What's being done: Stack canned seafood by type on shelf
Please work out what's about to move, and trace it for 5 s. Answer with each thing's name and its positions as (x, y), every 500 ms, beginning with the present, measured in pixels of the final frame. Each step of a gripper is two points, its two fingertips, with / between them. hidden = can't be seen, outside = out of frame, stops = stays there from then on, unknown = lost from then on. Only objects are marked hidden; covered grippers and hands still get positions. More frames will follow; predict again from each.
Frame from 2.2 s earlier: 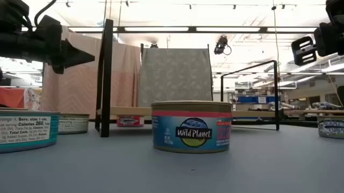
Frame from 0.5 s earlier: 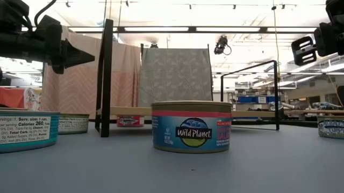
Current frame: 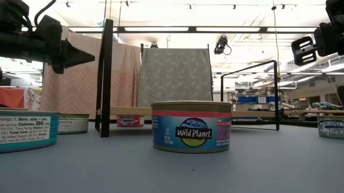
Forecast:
robot's left gripper: (95, 60)/(95, 60) (95, 50)/(95, 49) (83, 3)/(82, 2) outside (131, 19)/(131, 19) outside (116, 3)/(116, 4) outside outside outside (112, 3)/(113, 2)
robot's right gripper: (334, 22)/(319, 28) (334, 22)/(319, 28) (334, 22)/(319, 28) (329, 21)/(315, 27) outside/(317, 1) outside outside outside outside outside (266, 5)/(263, 9)

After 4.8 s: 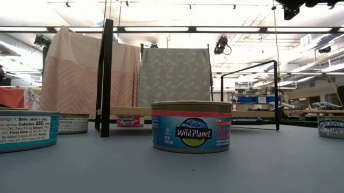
robot's left gripper: (120, 1)/(120, 1) (79, 17)/(79, 16) (42, 39)/(41, 39) outside outside outside outside outside outside outside outside
robot's right gripper: outside (265, 7)/(262, 11) (267, 6)/(263, 10) (268, 7)/(265, 11) (268, 7)/(265, 11) (268, 3)/(264, 7) outside/(262, 0) outside outside outside outside

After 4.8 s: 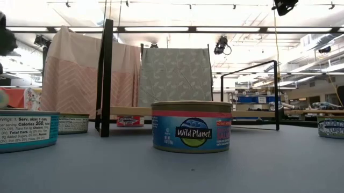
light green can with silver lid: (1, 99) hidden hidden hidden (9, 106) (10, 100) (3, 97) (1, 97) stops
robot's left gripper: outside outside outside (1, 107)/(1, 107) outside outside outside outside outside outside (1, 69)/outside

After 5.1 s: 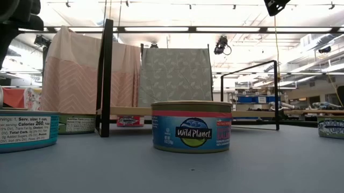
light green can with silver lid: (0, 98) (0, 98) (0, 98) (0, 98) (0, 98) (0, 99) (1, 100) (2, 102) (15, 86) (35, 59) hidden
robot's left gripper: outside outside (26, 70)/outside (23, 73)/outside (8, 77)/outside (12, 102)/outside (4, 105)/outside outside (8, 87)/outside (45, 58)/(32, 60) (89, 13)/(83, 13)

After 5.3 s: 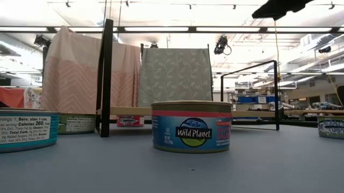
light green can with silver lid: hidden hidden hidden hidden hidden (184, 45) (195, 72) (196, 83) (207, 90) (207, 94) (206, 101)
robot's left gripper: outside outside outside outside (184, 10)/outside (182, 51)/(187, 43) (193, 78)/(198, 70) (197, 85)/(201, 78) (206, 92)/(210, 84) (204, 96)/(210, 87) (198, 102)/(206, 92)

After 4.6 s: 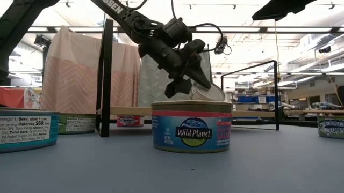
light green can with silver lid: (207, 95) (205, 103) (205, 103) (205, 103) (205, 103) (205, 103) (206, 103) (209, 103) (214, 103) (216, 104) (221, 104)
robot's left gripper: (203, 98)/(210, 88) (198, 101)/(206, 92) (186, 84)/(190, 77) (172, 86)/(172, 86) (177, 83)/(177, 83) (179, 100)/(179, 100) (184, 100)/(184, 100) (188, 102)/(188, 102) (194, 98)/(194, 98) (196, 97)/(196, 97) (202, 107)/(202, 107)

